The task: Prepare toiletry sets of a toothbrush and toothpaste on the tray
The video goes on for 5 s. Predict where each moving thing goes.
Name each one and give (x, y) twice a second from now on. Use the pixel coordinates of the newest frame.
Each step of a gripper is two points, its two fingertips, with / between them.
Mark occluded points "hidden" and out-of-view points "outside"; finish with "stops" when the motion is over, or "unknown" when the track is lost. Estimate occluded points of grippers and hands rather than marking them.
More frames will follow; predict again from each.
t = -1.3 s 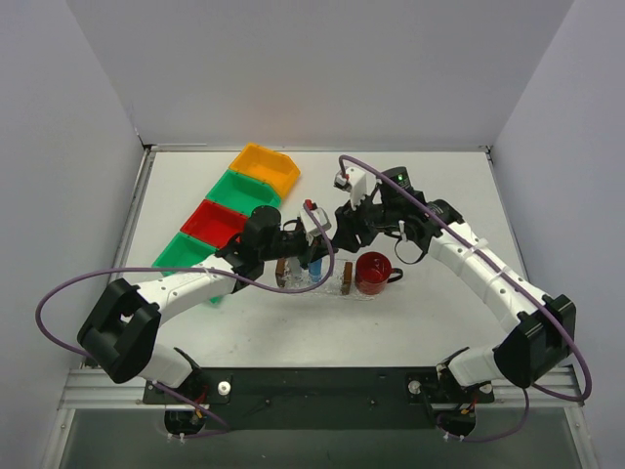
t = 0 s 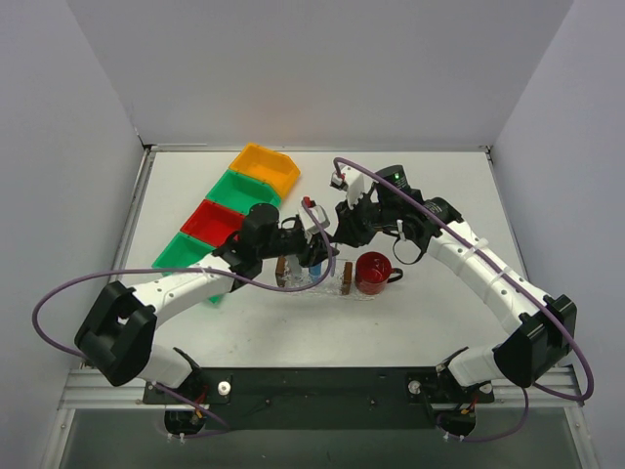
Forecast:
robot's left gripper: (334, 240)/(339, 251) (314, 222)/(320, 235) (280, 205)/(289, 217) (269, 201)/(278, 212) (267, 199)/(276, 210) stops

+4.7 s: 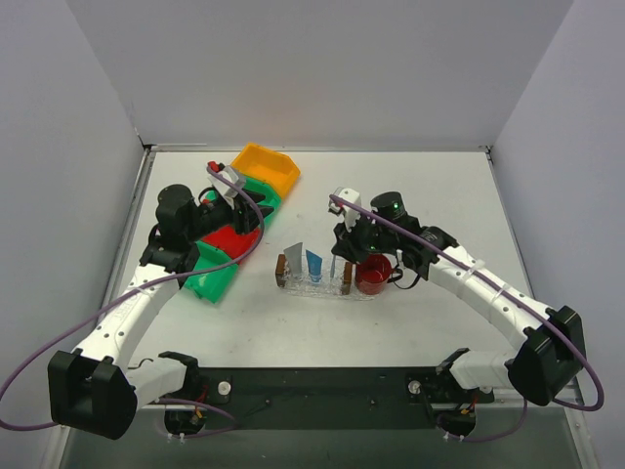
robot's left gripper: (264, 196)/(274, 207) (264, 197)/(274, 208) (264, 197)/(273, 207) (264, 197)/(273, 207) (264, 198)/(273, 208) (265, 198)/(274, 209) (265, 199)/(274, 210) (260, 196)/(270, 208) (235, 186)/(252, 198) (191, 198)/(216, 204) (165, 204)/(196, 207)
robot's right gripper: (332, 250)/(335, 245) (332, 251)/(335, 246) (332, 249)/(336, 243) (334, 248)/(339, 241) (334, 244)/(340, 236) (335, 244)/(342, 235) (335, 242)/(343, 232) (339, 231)/(349, 220) (387, 202)/(405, 193) (434, 193)/(462, 192) (445, 192)/(489, 198)

